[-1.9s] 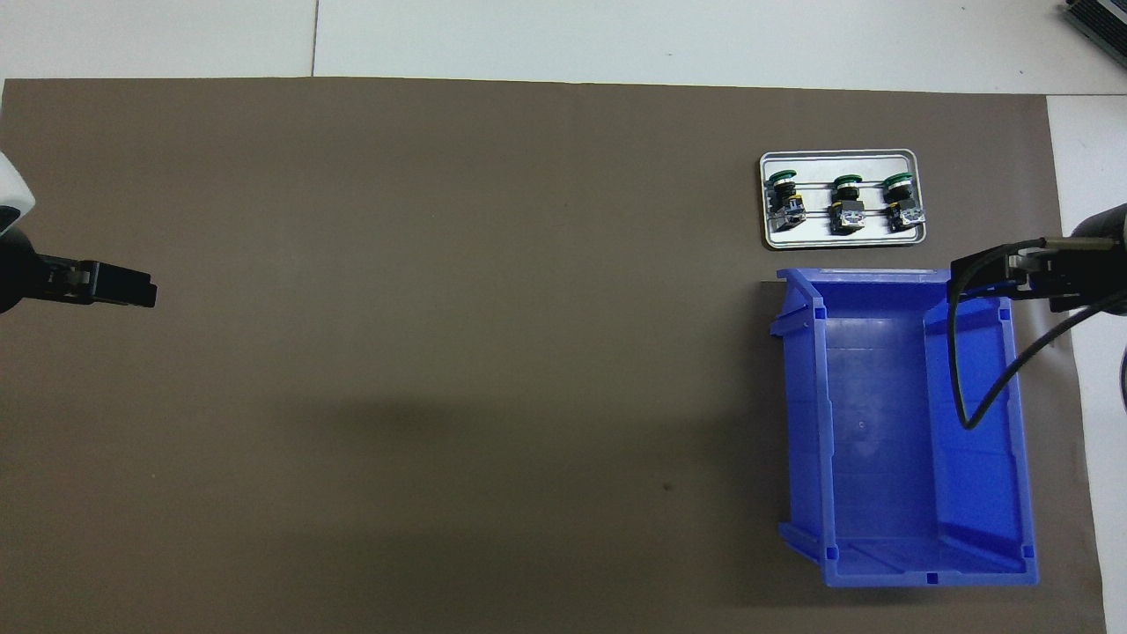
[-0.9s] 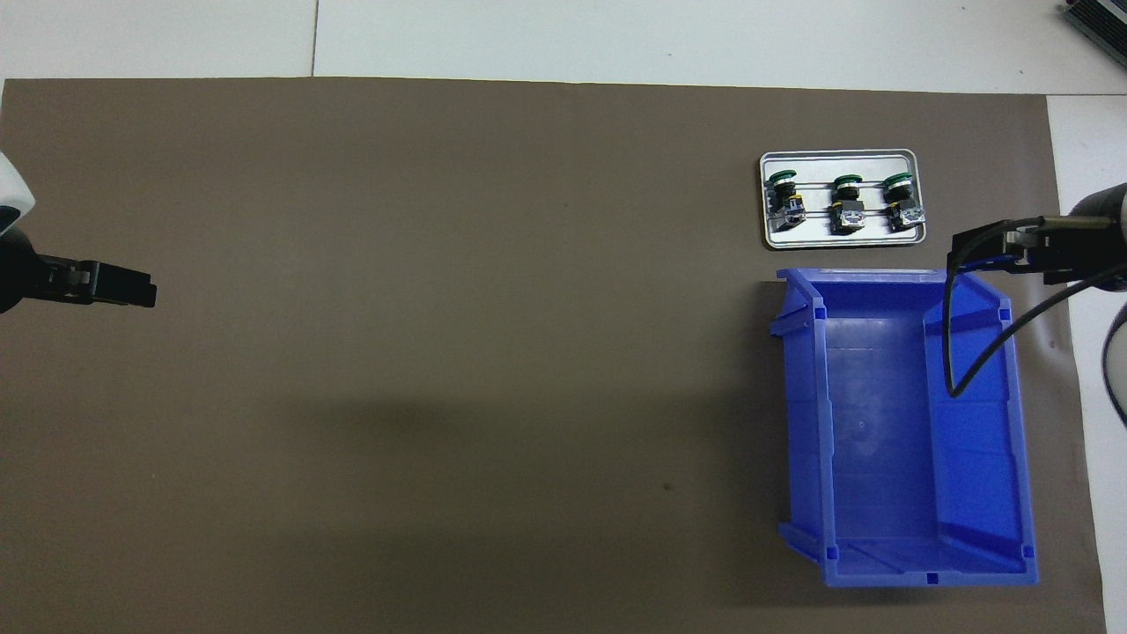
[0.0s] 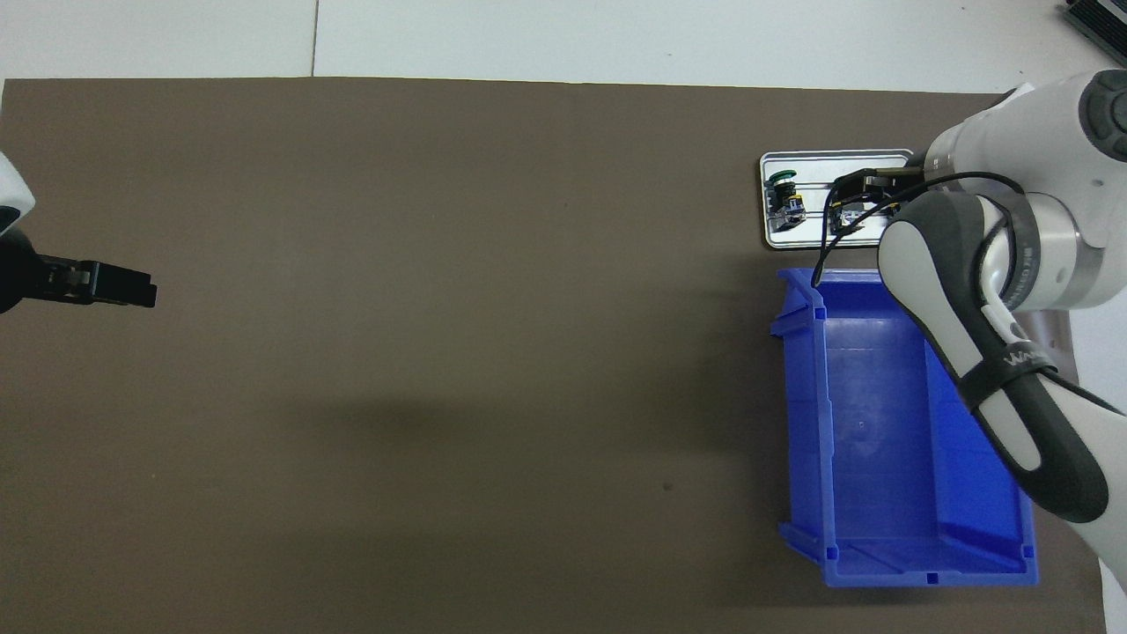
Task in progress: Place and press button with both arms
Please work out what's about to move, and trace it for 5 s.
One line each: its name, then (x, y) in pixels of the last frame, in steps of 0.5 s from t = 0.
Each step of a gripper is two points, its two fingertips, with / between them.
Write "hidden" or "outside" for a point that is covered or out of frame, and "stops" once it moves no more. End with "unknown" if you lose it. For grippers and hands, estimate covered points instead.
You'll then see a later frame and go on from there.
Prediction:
green push button: (847, 202) (847, 202) (847, 202) hidden hidden hidden hidden hidden hidden hidden (479, 377)
robot's right gripper: (910, 200)/(845, 197) (890, 204)/(834, 205) (864, 210)/(822, 212) (856, 204)/(830, 206) (814, 204)/(788, 195) (655, 256)/(637, 231) (546, 329)/(536, 300) (482, 354)/(479, 326) (457, 379)/(454, 352) (465, 392)/(461, 351) (509, 363)/(502, 296)

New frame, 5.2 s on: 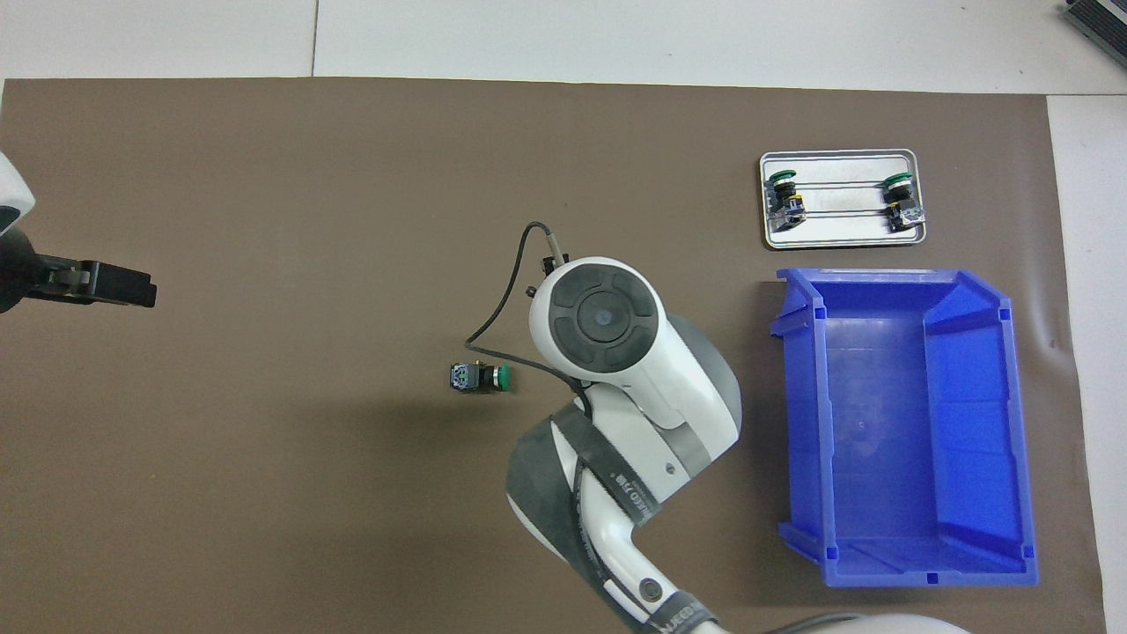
robot's left gripper: (143, 293)/(48, 287) (147, 293)/(53, 287) (191, 299)/(98, 286) (314, 316)/(239, 268) (423, 364)/(385, 290) (467, 367)/(449, 296) (462, 373)/(455, 304) (494, 398)/(491, 336) (500, 397)/(497, 336) (494, 406)/(491, 348) (495, 392)/(493, 355)
robot's right gripper: (565, 358)/(551, 290) (744, 309)/(699, 250) (935, 285)/(861, 253) (1041, 289)/(958, 279) (1067, 275)/(978, 270) (1073, 288)/(980, 290) (1053, 291)/(959, 293) stops

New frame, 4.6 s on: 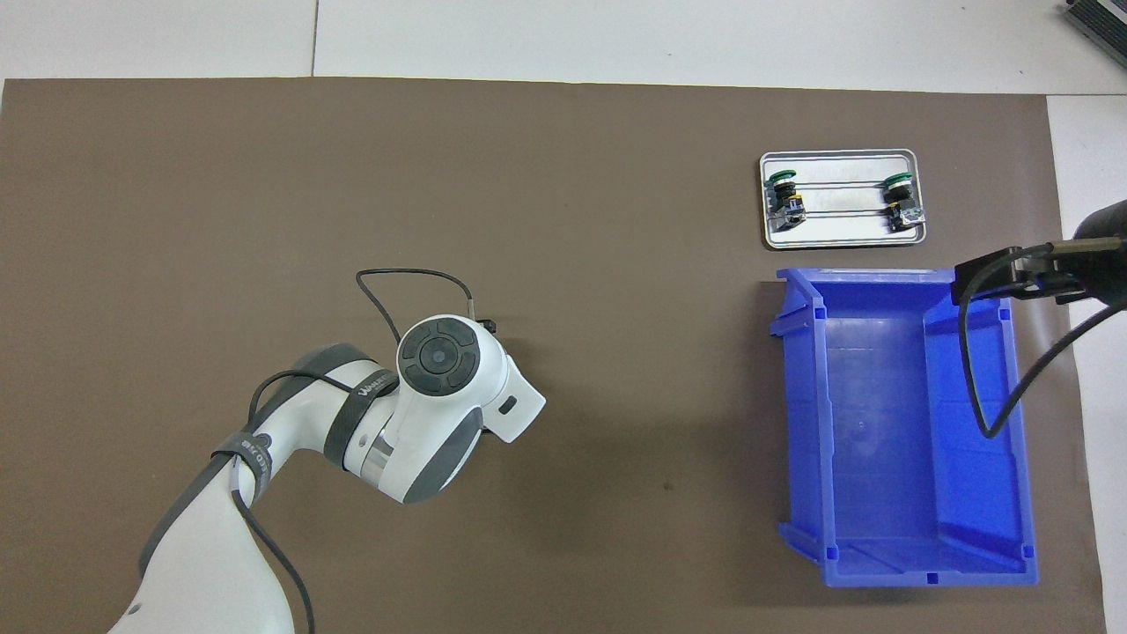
green push button: hidden hidden hidden hidden hidden (498, 303) (508, 311) (495, 342) (480, 366) (472, 367) (465, 364)
robot's left gripper: (493, 407)/(490, 350) (496, 391)/(494, 356) (487, 373)/(487, 352) (481, 342)/(477, 322) (501, 317)/(495, 297) (513, 309)/(506, 289) (520, 322)/(514, 302) (506, 351)/(501, 330) (492, 374)/(488, 353) (469, 381)/(465, 359) (466, 380)/(463, 357)

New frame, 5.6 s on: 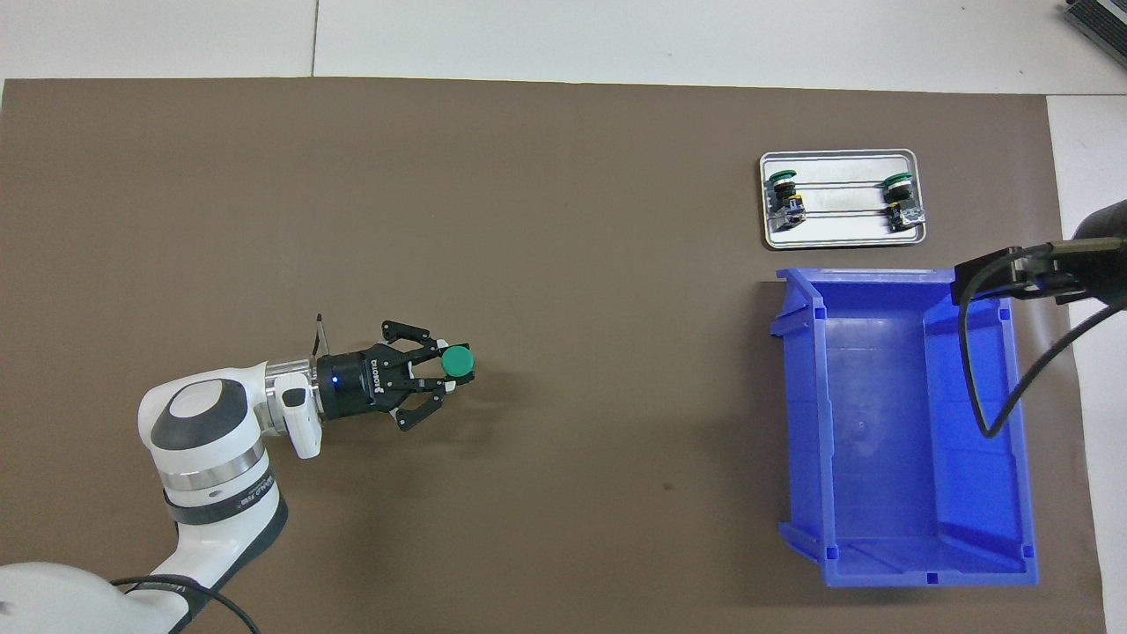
green push button: (458, 361) (468, 380) (470, 384) (464, 394) (458, 405) stops
robot's left gripper: (471, 370)/(467, 347) (479, 388)/(476, 365) (480, 390)/(477, 368) (471, 408)/(460, 348) (469, 420)/(459, 358) (469, 429)/(459, 367) (461, 427)/(451, 369) (403, 423)/(393, 366) (306, 359)/(306, 304) (199, 280)/(199, 231) (255, 312)/(197, 270)

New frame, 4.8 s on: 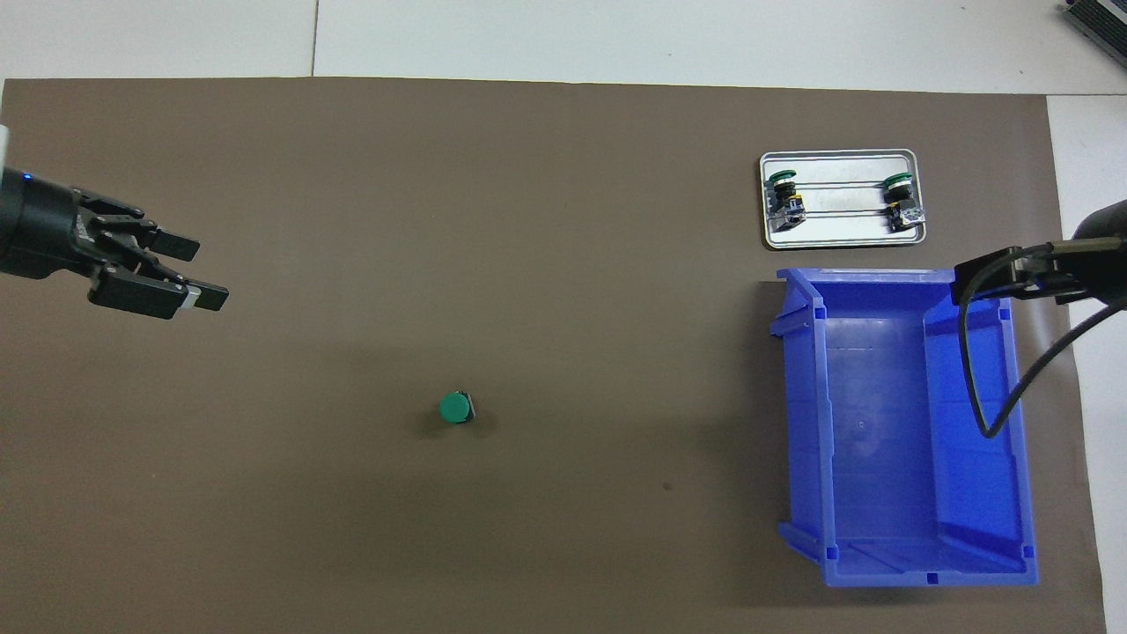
robot's left gripper: (220, 297)/(190, 252) (273, 317)/(192, 289) (158, 299)/(63, 282) (117, 289)/(23, 279) (119, 289)/(25, 279) (130, 293)/(54, 284) (262, 294)/(260, 294) (429, 338)/(429, 338) (437, 362)/(436, 362) (451, 385)/(450, 385) (449, 394)/(449, 394)

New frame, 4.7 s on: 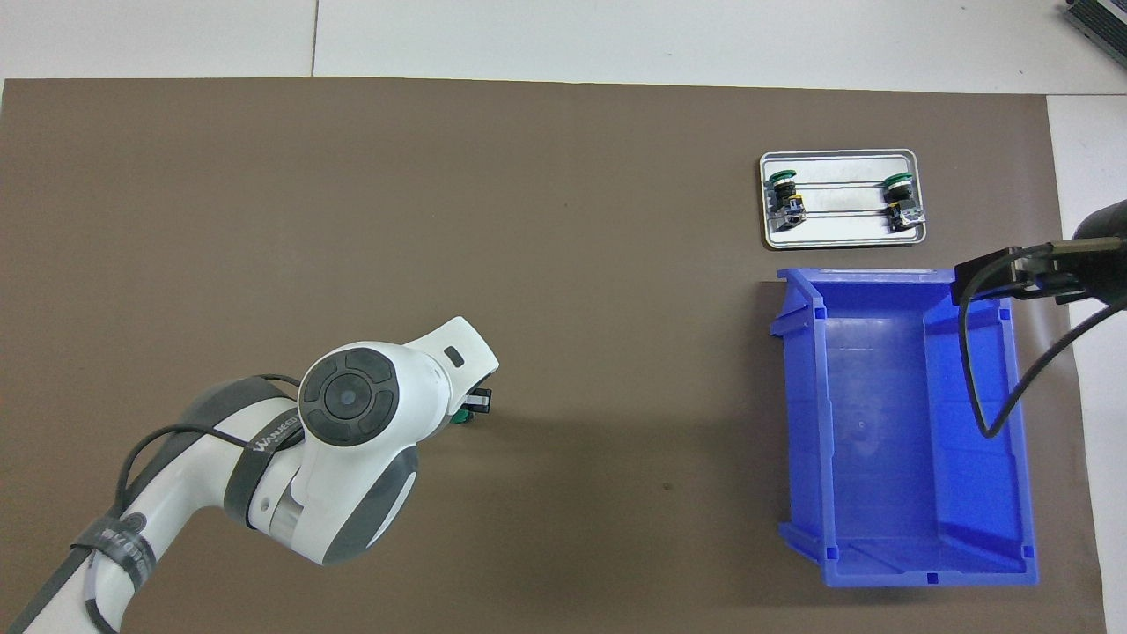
robot's left gripper: (450, 392)/(450, 392) (449, 395)/(449, 394) (451, 398)/(451, 398) (452, 396)/(452, 396) (455, 386)/(454, 386) (378, 301)/(377, 301) (173, 271)/(172, 271) (173, 286)/(151, 284) (222, 305)/(132, 297) (226, 307)/(136, 298) (207, 289)/(116, 288)
robot's right gripper: (1053, 291)/(959, 293) (1053, 291)/(959, 293) (1053, 291)/(959, 293) (1053, 291)/(959, 293) (1053, 291)/(959, 293) (1041, 285)/(947, 287) (893, 296)/(799, 291) (718, 338)/(629, 327) (567, 355)/(487, 343) (510, 382)/(437, 376) (484, 403)/(418, 404)

